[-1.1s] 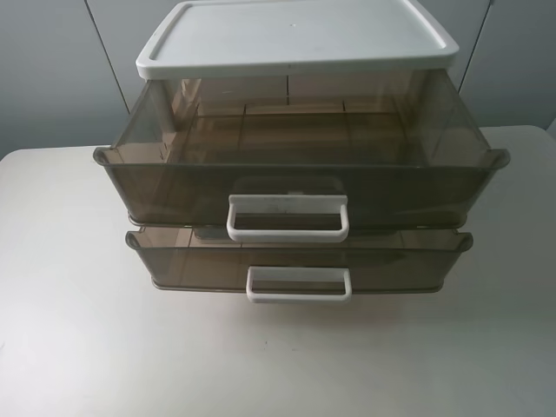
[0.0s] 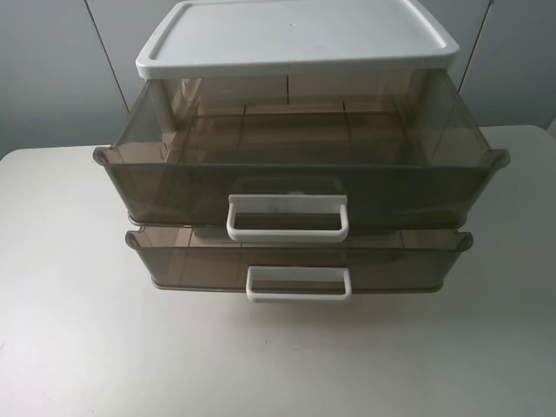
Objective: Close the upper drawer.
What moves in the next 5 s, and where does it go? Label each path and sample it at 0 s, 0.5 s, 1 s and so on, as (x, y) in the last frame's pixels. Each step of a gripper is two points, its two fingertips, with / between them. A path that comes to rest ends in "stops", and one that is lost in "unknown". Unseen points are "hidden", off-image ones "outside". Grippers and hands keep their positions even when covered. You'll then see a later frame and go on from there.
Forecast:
translucent brown drawer with white handle: (299, 153) (299, 153) (299, 153) (300, 148) (302, 136) (303, 129) (303, 128) (302, 123) (300, 111) (297, 101) (297, 101)
black robot gripper: outside (351, 71)/(363, 94) (288, 168)/(307, 188) (230, 274)/(257, 290) (270, 263)/(296, 276) (258, 240)/(285, 252) (262, 271)/(288, 280) (270, 288)/(296, 293) (273, 252)/(299, 258) (270, 226)/(294, 234) (372, 158)/(387, 172)

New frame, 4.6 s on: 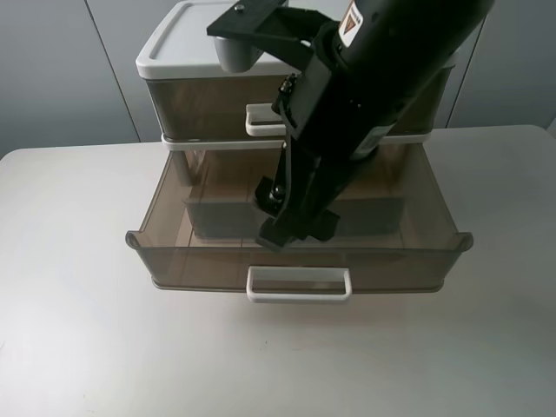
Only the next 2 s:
black robot gripper: (259, 240)/(278, 249) (416, 126)/(430, 142) outside outside outside

